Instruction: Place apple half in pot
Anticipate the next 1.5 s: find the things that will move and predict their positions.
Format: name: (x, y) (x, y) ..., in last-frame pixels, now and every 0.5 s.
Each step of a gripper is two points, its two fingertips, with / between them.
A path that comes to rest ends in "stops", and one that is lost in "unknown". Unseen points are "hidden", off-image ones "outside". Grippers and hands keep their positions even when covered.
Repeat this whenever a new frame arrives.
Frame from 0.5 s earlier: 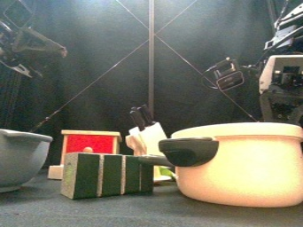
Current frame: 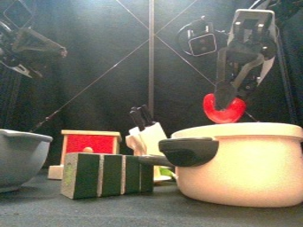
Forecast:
red apple half: (224, 109) (226, 134) hidden hidden
right gripper: (220, 109)/(229, 109) (228, 133)/(232, 132) (224, 137)/(232, 136) (219, 133)/(232, 134)

